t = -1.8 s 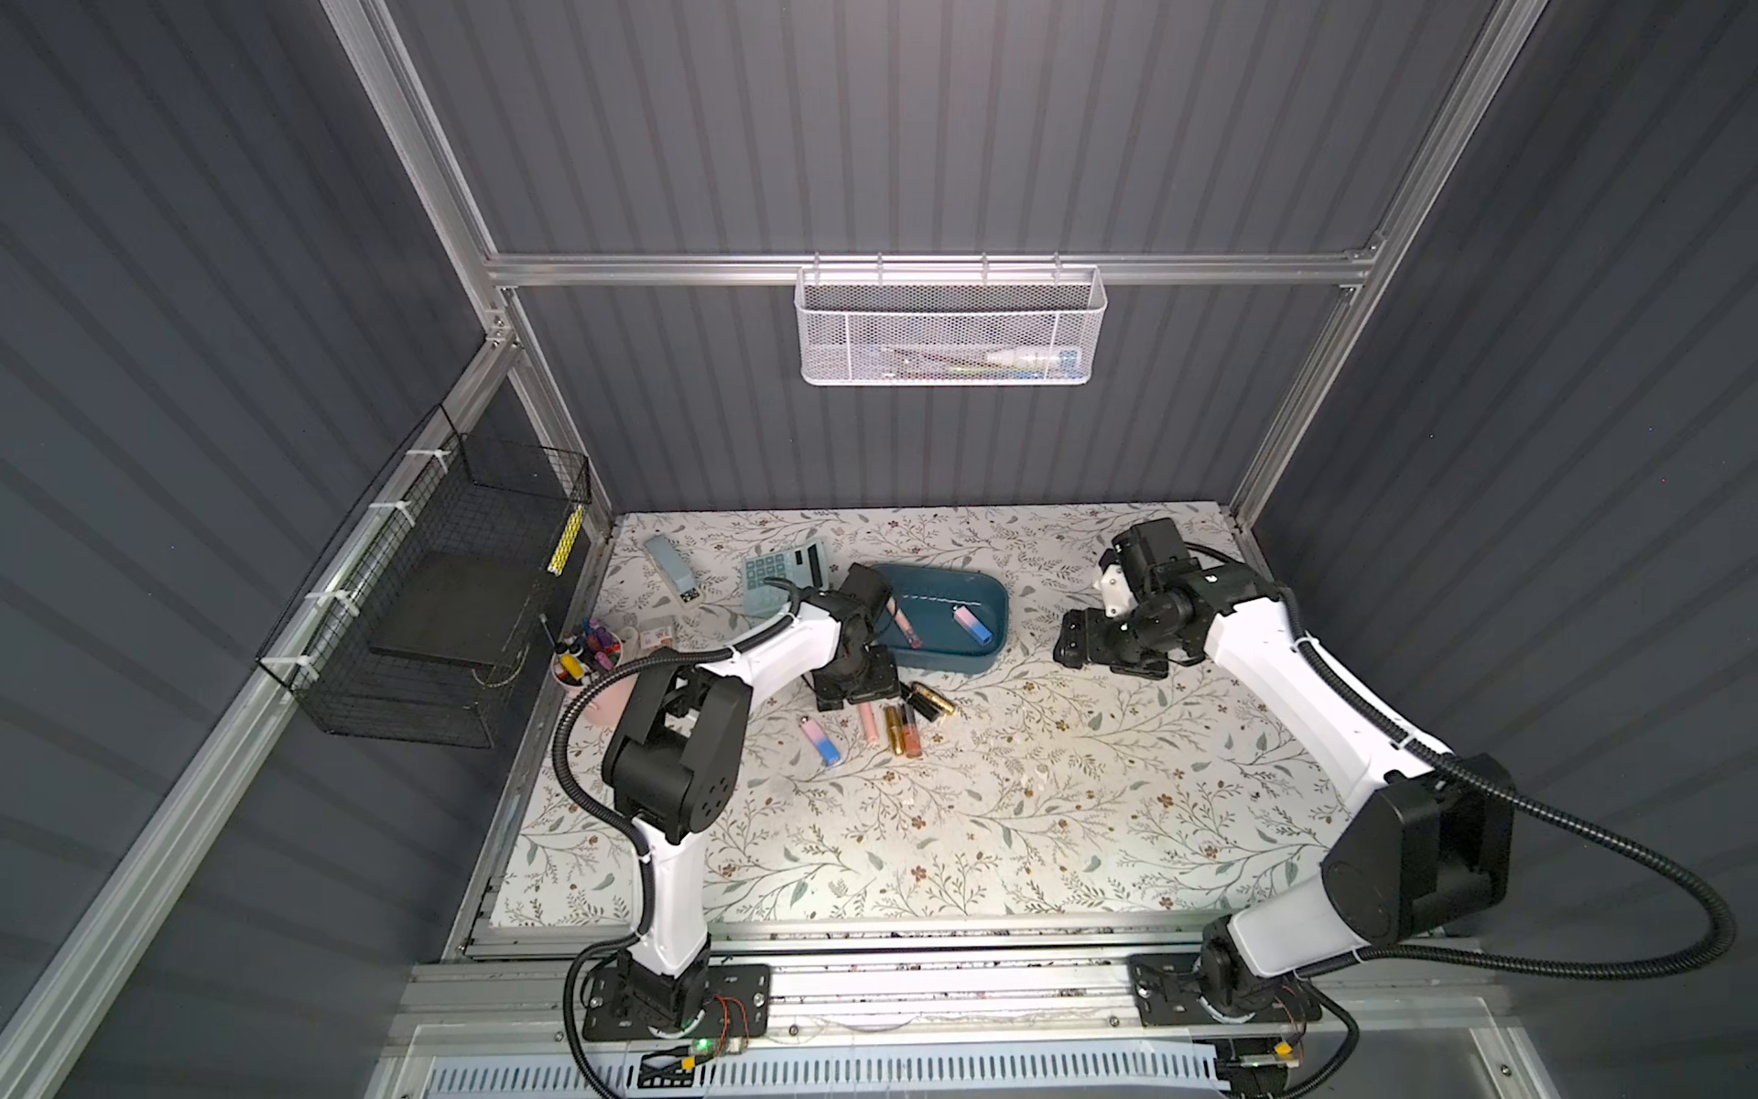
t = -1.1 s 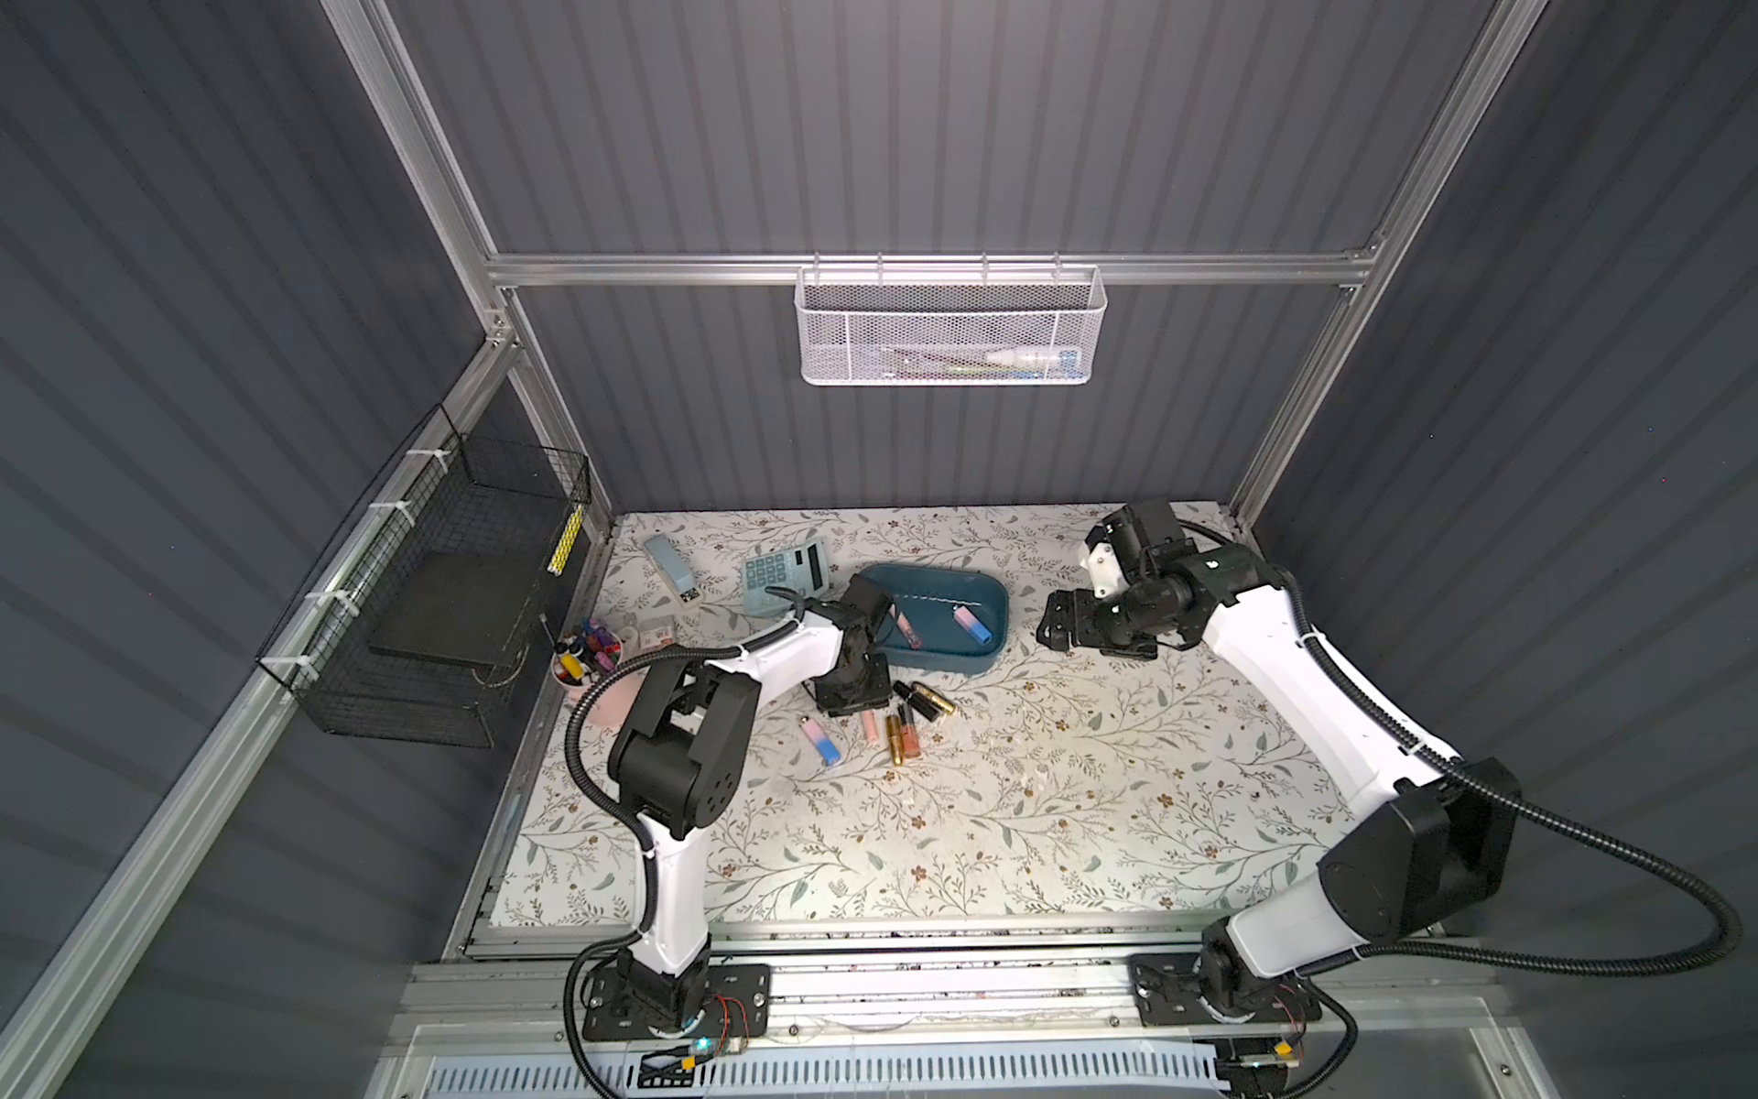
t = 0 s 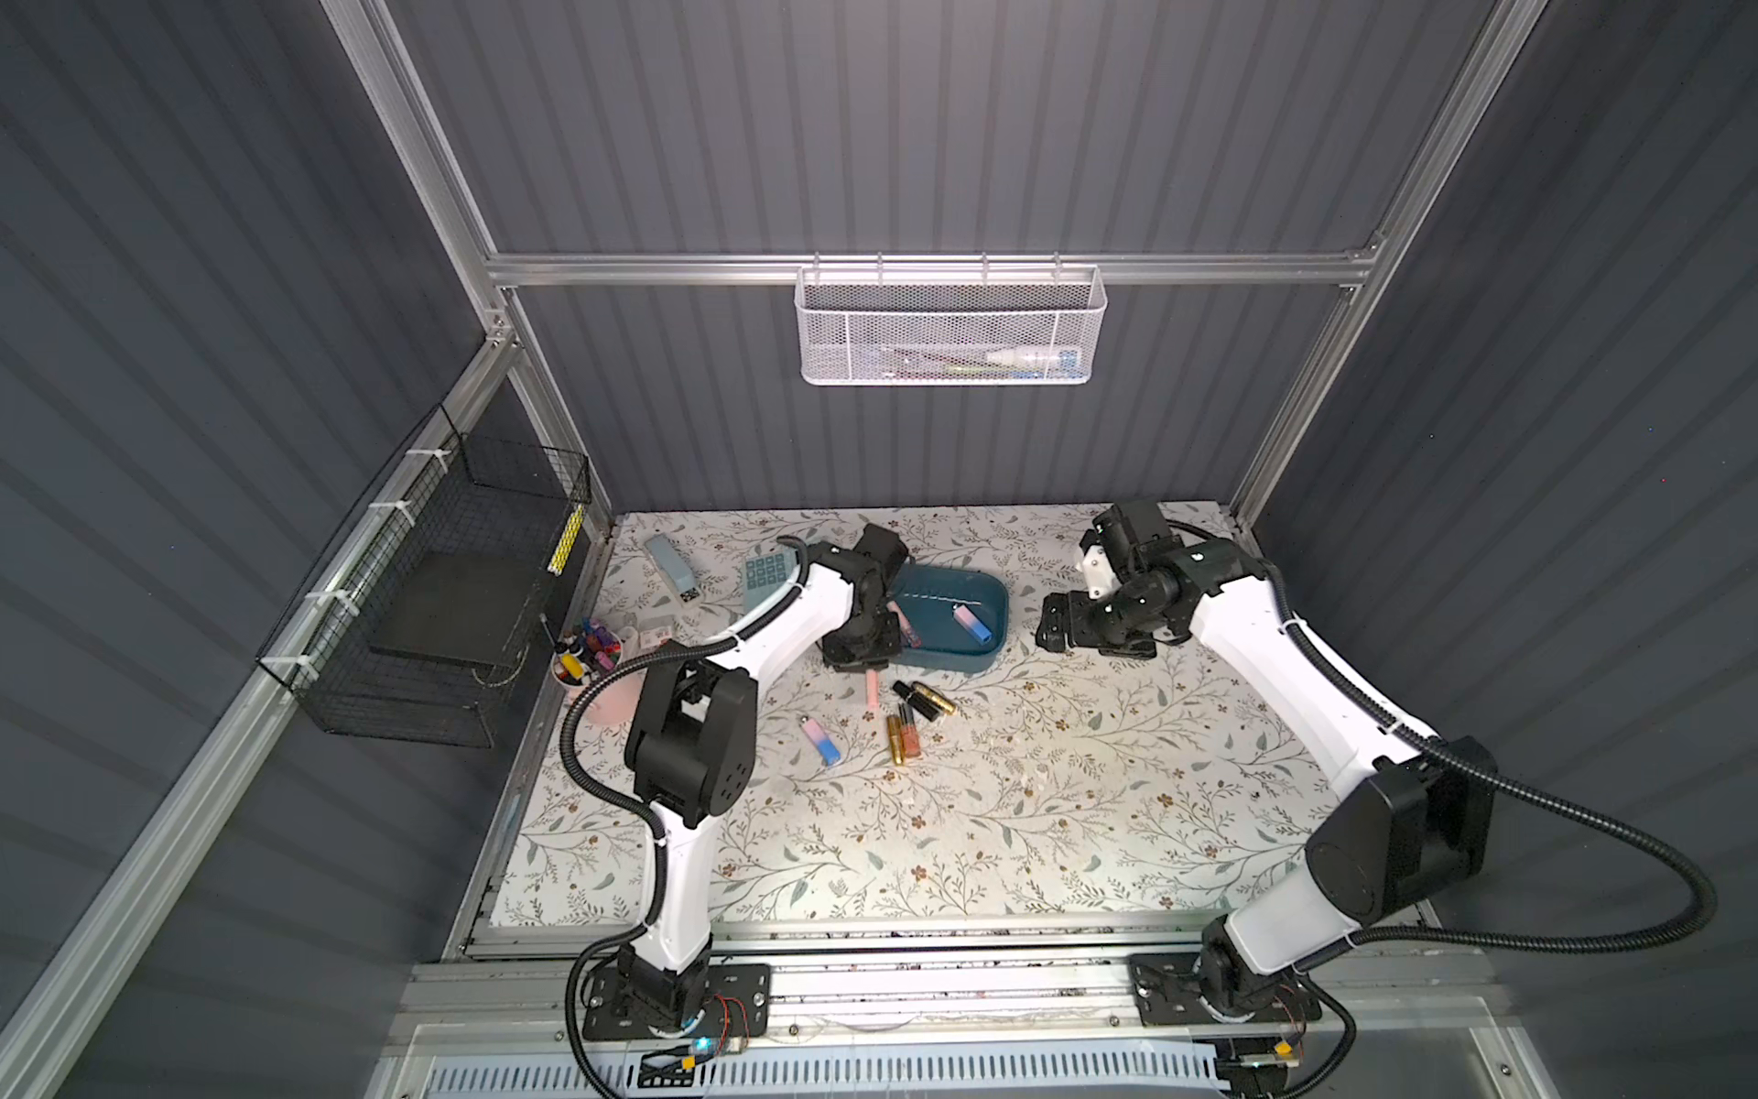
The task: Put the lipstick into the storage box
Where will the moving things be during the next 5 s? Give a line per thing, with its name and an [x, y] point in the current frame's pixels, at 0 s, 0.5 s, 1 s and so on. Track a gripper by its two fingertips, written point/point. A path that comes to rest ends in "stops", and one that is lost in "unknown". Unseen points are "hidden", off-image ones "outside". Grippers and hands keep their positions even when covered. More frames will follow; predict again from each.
pale pink lipstick: [874, 692] [898, 653] [918, 626] [933, 627] [948, 629] stops
left gripper: [860, 670]/[882, 668] [886, 636]/[908, 635] [906, 613]/[928, 612] [905, 610]/[935, 605] [882, 591]/[937, 582] [855, 645]/[913, 637] [842, 707]/[900, 698] [846, 733]/[904, 725] [855, 743]/[902, 735] [870, 744]/[897, 739] [878, 726]/[903, 724]

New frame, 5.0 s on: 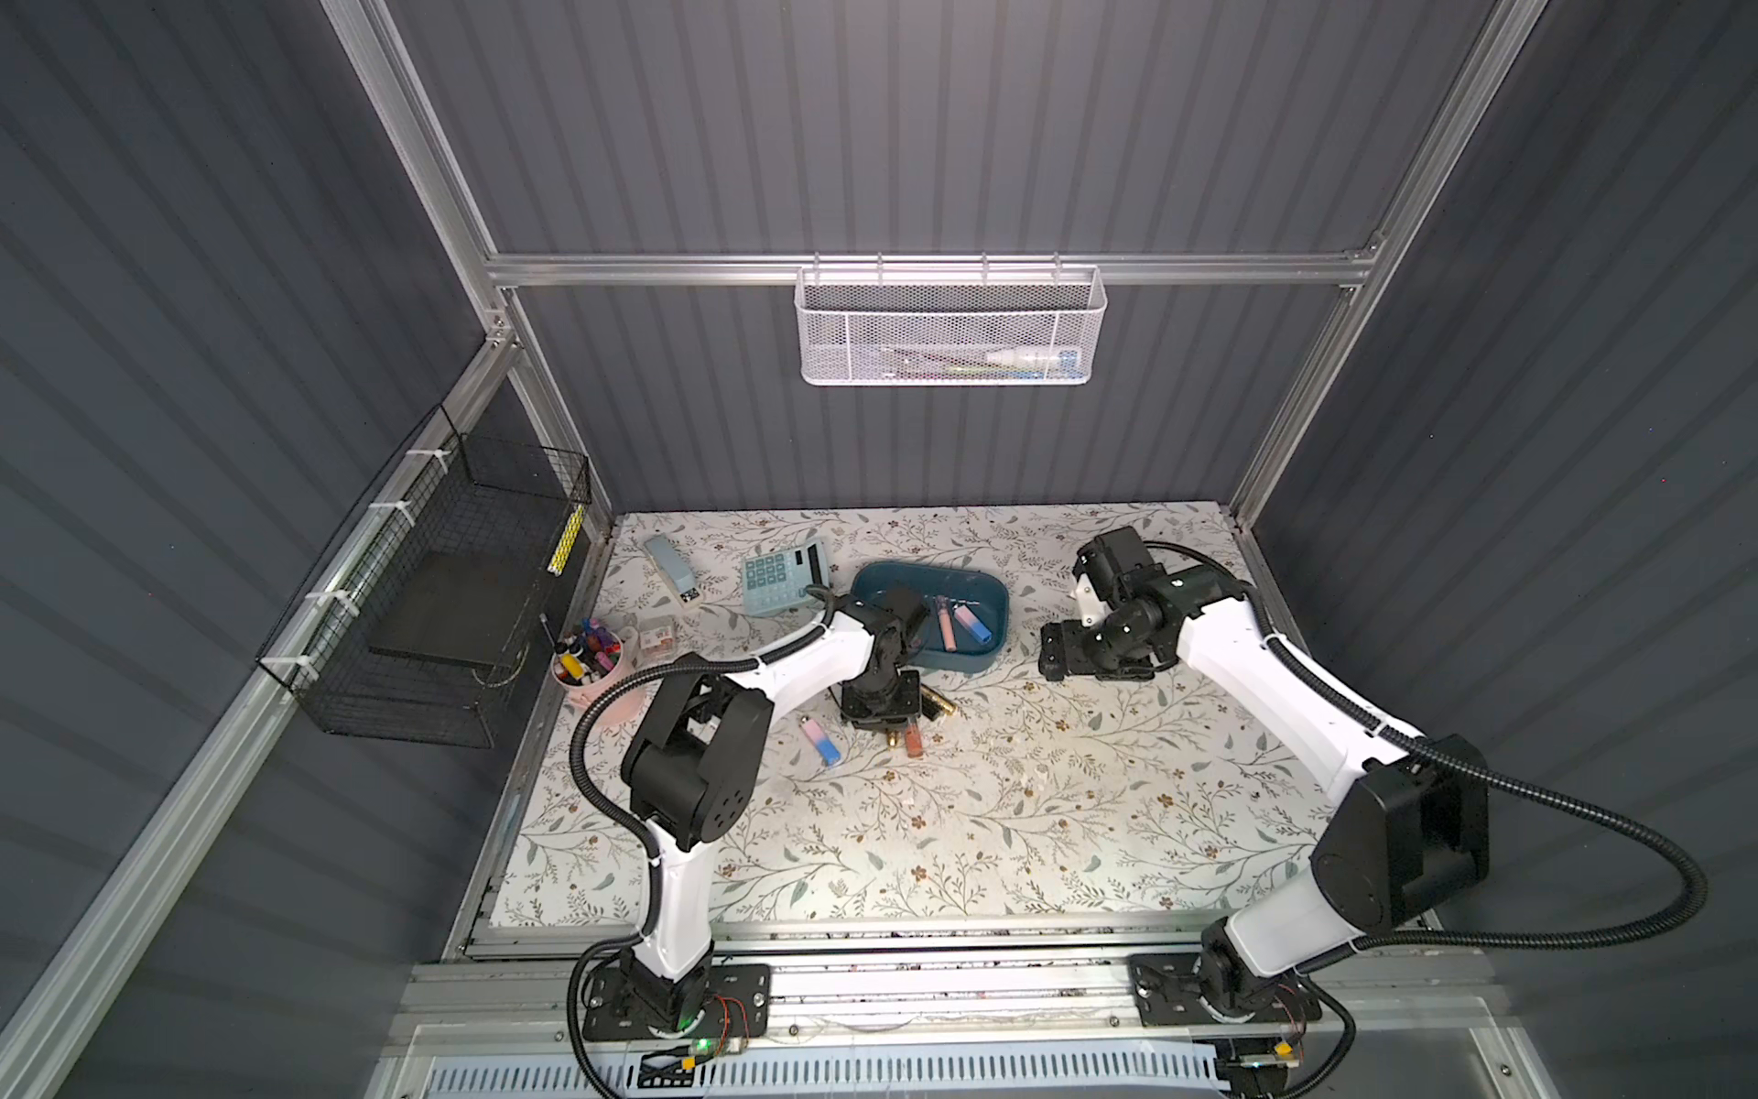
gold lipstick: [893, 725] [904, 679] [934, 640] [920, 624] [927, 618] stops
left gripper: [879, 725]/[904, 723] [890, 673]/[912, 670] [923, 637]/[945, 635] [904, 625]/[930, 622] [889, 618]/[933, 612] [858, 604]/[917, 593] [849, 692]/[915, 686] [842, 723]/[908, 720] [846, 733]/[905, 730] [859, 740]/[897, 737] [867, 730]/[894, 727]
right gripper: [1044, 673]/[1047, 632] [1044, 654]/[1047, 613] [1041, 632]/[1047, 591] [1045, 629]/[1047, 588] [1047, 631]/[1049, 590] [1047, 642]/[1049, 600] [1039, 645]/[1045, 604] [1041, 655]/[1046, 614] [1035, 666]/[1039, 623] stops

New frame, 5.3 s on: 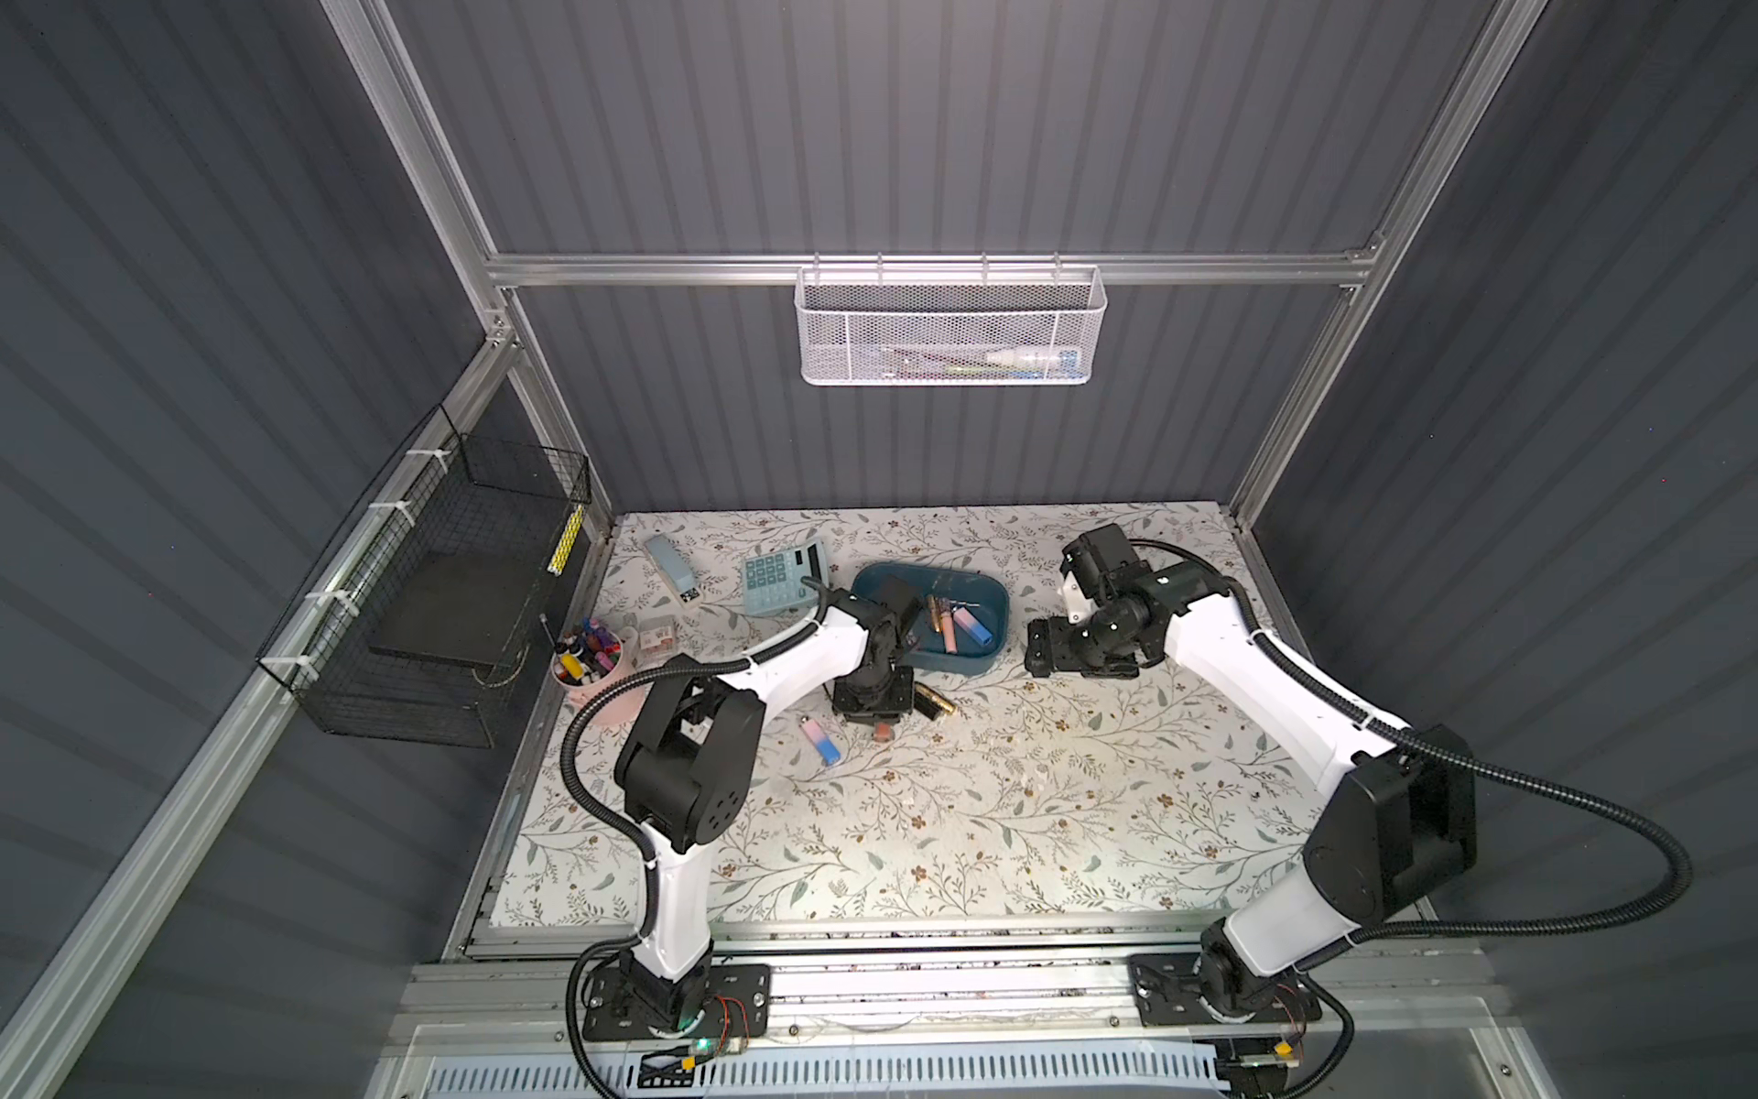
coral red lip gloss tube: [882, 717] [898, 637] [913, 631] [903, 627] [893, 623] stops
left gripper: [868, 720]/[896, 717] [887, 640]/[912, 637] [902, 631]/[925, 628] [888, 623]/[921, 621] [869, 612]/[912, 607] [838, 592]/[895, 583] [787, 620]/[853, 609] [769, 658]/[840, 646] [760, 680]/[836, 669] stops
right gripper: [1030, 670]/[1033, 626] [1027, 662]/[1030, 621] [1036, 655]/[1038, 614] [1037, 646]/[1038, 603] [1026, 649]/[1024, 606] [987, 675]/[981, 637] [956, 693]/[949, 655] [941, 695]/[931, 662] [935, 701]/[920, 671] stops

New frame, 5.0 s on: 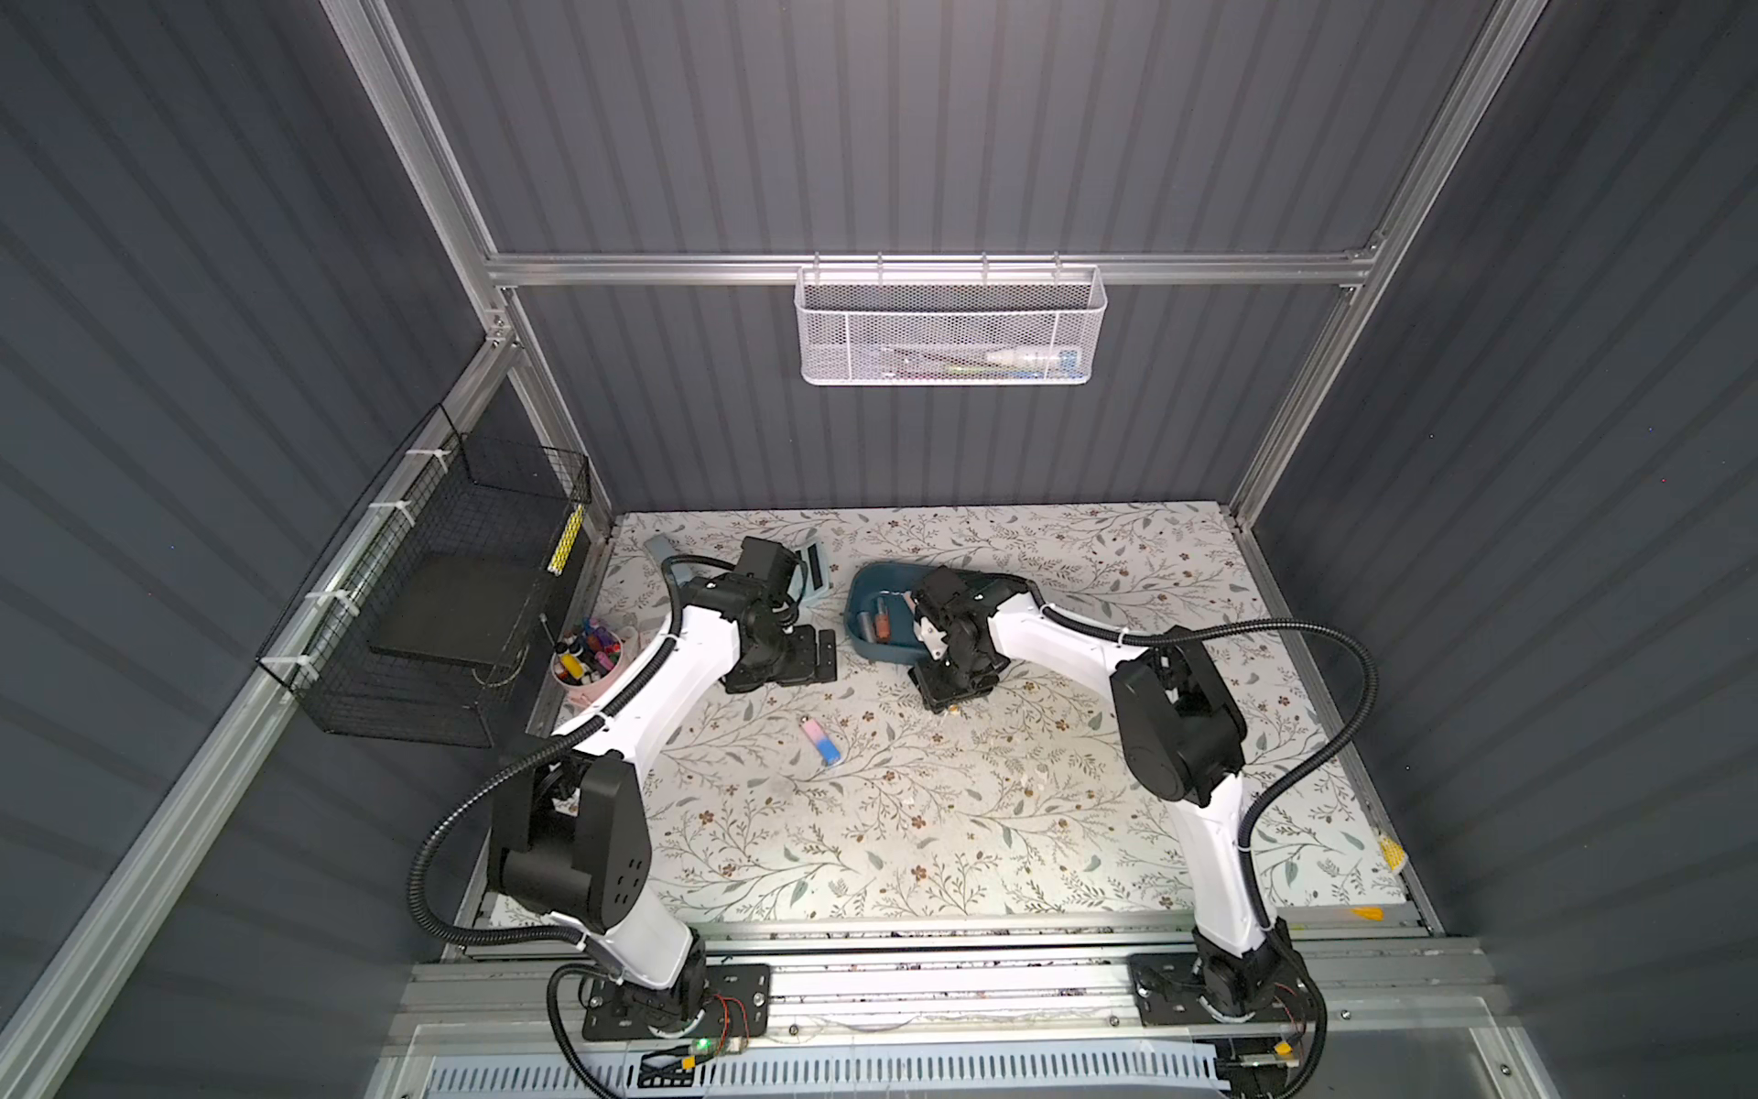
black and gold lipstick: hidden hidden [945, 692] [945, 692] [945, 692] [948, 694] [953, 701] [955, 687] [956, 646] [962, 628] [966, 615]
black lipstick: [926, 690] [926, 690] [926, 690] [926, 690] [924, 690] [915, 691] [908, 692] [903, 693] [894, 696] [882, 699] [872, 701]
right gripper: [934, 706]/[918, 673] [939, 706]/[923, 670] [953, 687]/[937, 659] [953, 689]/[937, 663] [953, 691]/[935, 674] [956, 696]/[935, 685] [961, 703]/[939, 697] [963, 689]/[942, 686] [964, 645]/[945, 643] [972, 624]/[951, 621] [979, 609]/[956, 604]

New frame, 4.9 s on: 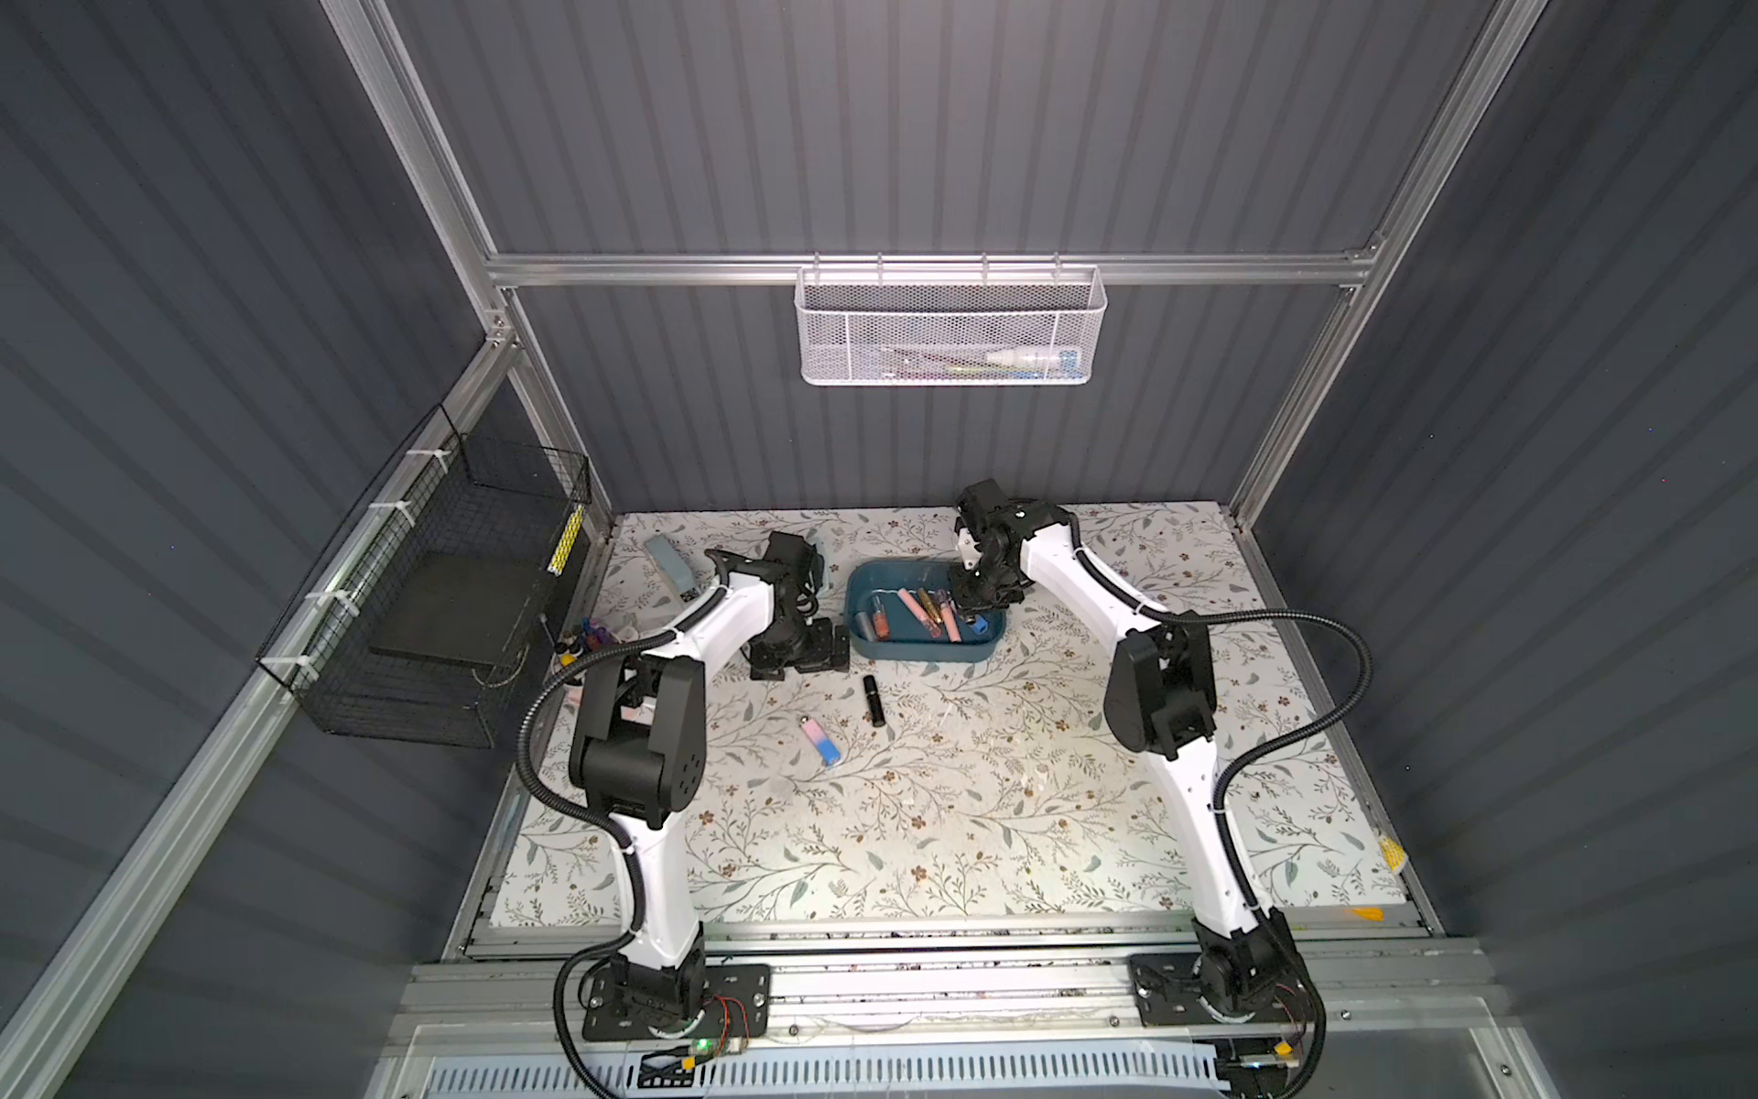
black lipstick: [874, 701] [868, 701] [868, 701] [868, 701] [868, 701] [868, 701] [866, 702] [858, 707] [854, 702] [867, 652] [896, 633]
left gripper: [764, 676]/[840, 665] [767, 677]/[843, 665] [787, 680]/[863, 668] [827, 683]/[905, 678] [828, 696]/[898, 691] [838, 703]/[893, 698] [849, 702]/[882, 699] [847, 707]/[872, 704] [843, 702]/[867, 699] [856, 652]/[878, 649] [885, 630]/[907, 628]
right gripper: [978, 607]/[956, 604] [982, 616]/[957, 604] [995, 617]/[975, 593] [1022, 615]/[1015, 574] [1041, 652]/[1039, 608] [1043, 659]/[1043, 615] [1050, 668]/[1049, 624] [1051, 669]/[1048, 625] [1046, 664]/[1044, 620] [1044, 660]/[1044, 616] [1054, 652]/[1054, 608]

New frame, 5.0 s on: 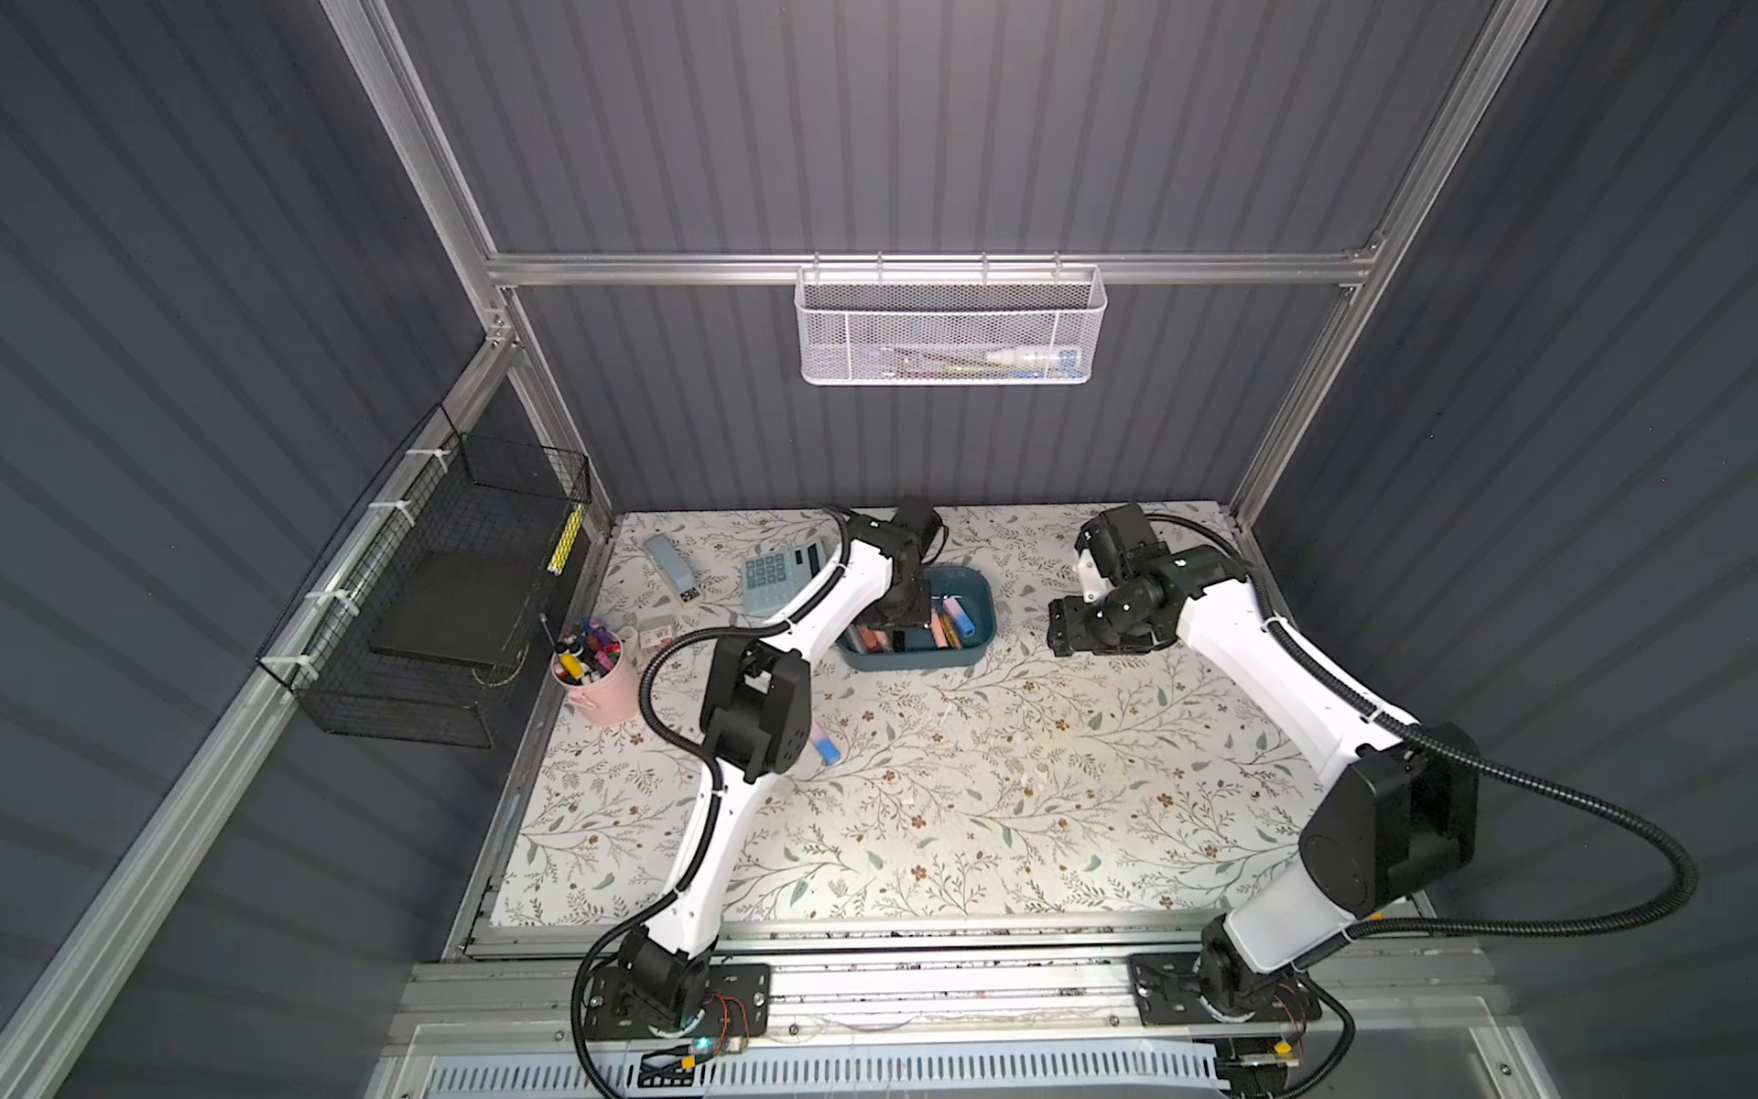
pink and blue lipstick: [819, 742] [819, 742] [819, 742] [819, 742] [819, 742] [819, 742] [819, 742] [822, 735] [841, 642] [877, 616] [884, 624]
left gripper: [887, 629]/[909, 626] [870, 628]/[907, 623] [832, 644]/[891, 633] [796, 683]/[870, 664] [777, 760]/[857, 732] [786, 758]/[857, 734] [798, 753]/[853, 736] [811, 738]/[839, 730] [828, 647]/[855, 639] [862, 616]/[891, 611] [868, 624]/[898, 618]

